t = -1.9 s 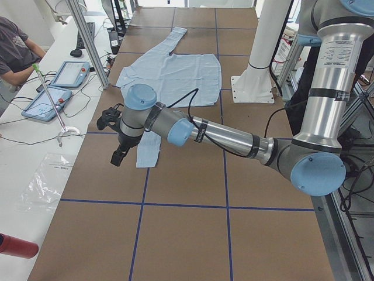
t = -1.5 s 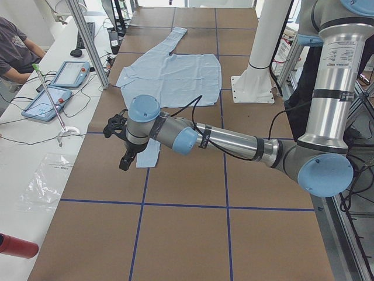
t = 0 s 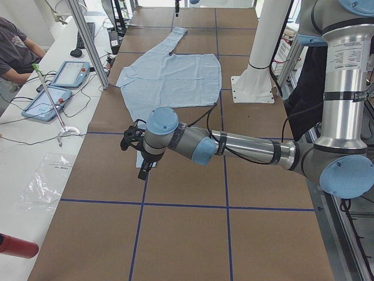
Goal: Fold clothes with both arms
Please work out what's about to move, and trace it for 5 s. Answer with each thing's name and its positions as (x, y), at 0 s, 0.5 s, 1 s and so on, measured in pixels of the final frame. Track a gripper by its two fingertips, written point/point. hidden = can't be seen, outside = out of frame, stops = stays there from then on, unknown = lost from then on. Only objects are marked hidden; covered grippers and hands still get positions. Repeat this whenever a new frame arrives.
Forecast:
robot's left gripper: (143, 176)/(152, 157) (142, 170)/(151, 152) (142, 168)/(152, 150) (142, 168)/(152, 149) (142, 167)/(152, 149) (142, 168)/(152, 149) (142, 167)/(152, 149) (142, 162)/(153, 144) (143, 149)/(155, 132) stops
robot's right gripper: (177, 18)/(176, 14) (177, 22)/(177, 18) (178, 26)/(178, 22) (177, 29)/(176, 25) (176, 30)/(176, 26) (176, 30)/(176, 29) (174, 29)/(174, 29) (172, 31)/(172, 31) (166, 48)/(166, 48) (157, 72)/(157, 72) (153, 80)/(153, 80)

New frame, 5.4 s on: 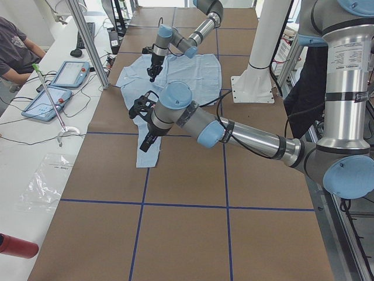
robot's left gripper: (145, 148)/(156, 131) (152, 147)/(161, 131) (148, 154)/(154, 138) (147, 158)/(151, 142) (147, 163)/(151, 147) (149, 163)/(153, 149) (151, 165)/(155, 152) (152, 166)/(155, 153) (153, 167)/(156, 154) (153, 167)/(155, 156) (153, 166)/(154, 160)
robot's right gripper: (151, 82)/(152, 82) (148, 84)/(155, 82) (151, 77)/(159, 75) (155, 64)/(162, 62) (158, 56)/(165, 54) stops

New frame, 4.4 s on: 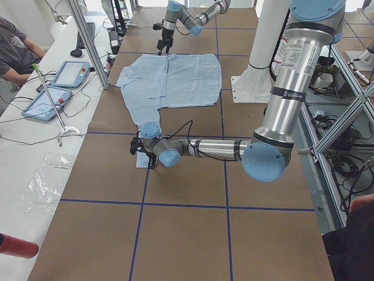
light blue shirt: (167, 88) (167, 88) (167, 87) (167, 86) (167, 84) (168, 83) stops
robot's left gripper: (153, 167)/(156, 155) (153, 167)/(154, 158) (153, 161)/(153, 161) (149, 140)/(149, 139) (149, 103)/(149, 102) (156, 77)/(156, 77) (161, 65)/(161, 64) (164, 61)/(164, 60) (166, 60)/(166, 60) (169, 61)/(167, 51) (174, 66)/(173, 55)
robot's right gripper: (160, 56)/(166, 54) (160, 56)/(167, 54) (160, 56)/(167, 54) (160, 55)/(167, 53) (162, 50)/(167, 48) (162, 48)/(167, 45) (163, 46)/(168, 43) (163, 46)/(168, 42) (164, 46)/(168, 42) (164, 45)/(169, 42) (176, 51)/(182, 48)

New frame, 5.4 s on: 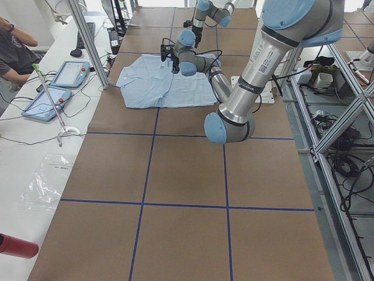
robot's left gripper: (172, 72)/(172, 61) (171, 73)/(171, 62) (171, 73)/(170, 62) (171, 73)/(170, 62) (171, 73)/(170, 62) (170, 73)/(170, 62) (171, 73)/(170, 62) (171, 75)/(170, 64) (182, 90)/(180, 79) (202, 104)/(199, 95) (211, 106)/(208, 97)
robot's right gripper: (189, 52)/(195, 49) (200, 52)/(207, 49) (205, 55)/(211, 51) (207, 56)/(213, 52) (208, 57)/(213, 54) (209, 58)/(213, 55) (211, 57)/(212, 56) stops

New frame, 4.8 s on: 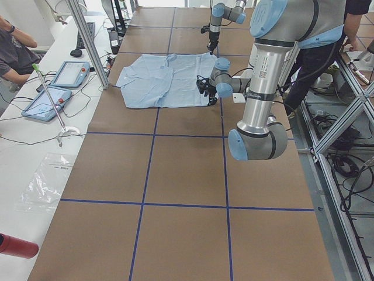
light blue shirt: (170, 81) (170, 81) (170, 81) (170, 81) (170, 80) (170, 79) (171, 77) (168, 78) (164, 80) (160, 81) (157, 81)
robot's left gripper: (208, 105)/(205, 97) (215, 106)/(212, 98) (215, 105)/(212, 100) (213, 105)/(211, 101) (212, 103)/(212, 103) (215, 96)/(214, 96) (218, 83)/(218, 83) (212, 75)/(212, 75) (192, 79)/(192, 79) (170, 88)/(170, 88) (153, 94)/(153, 94)
robot's right gripper: (211, 55)/(211, 55) (211, 55)/(211, 55) (211, 55)/(211, 55) (211, 55)/(211, 55) (210, 55)/(211, 55) (211, 52)/(211, 52) (213, 42)/(213, 42) (207, 36)/(208, 36) (193, 36)/(193, 36) (177, 40)/(177, 40) (164, 43)/(164, 43)

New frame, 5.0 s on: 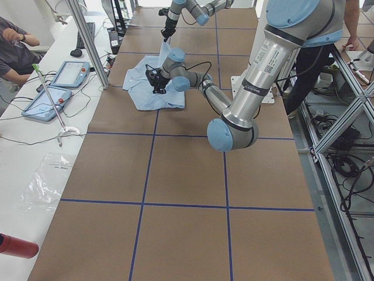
robot's left gripper: (154, 93)/(154, 93) (144, 101)/(144, 101) (139, 105)/(139, 105) (139, 106)/(139, 106) (138, 107)/(138, 107) (135, 106)/(135, 106) (132, 105)/(131, 104) stops
robot's right gripper: (165, 42)/(165, 42) (154, 47)/(154, 47) (148, 50)/(148, 50) (147, 53)/(147, 53) (147, 54)/(148, 54) (146, 54)/(150, 53) (158, 53)/(163, 52) (169, 56)/(174, 55) (172, 58)/(177, 56) stops

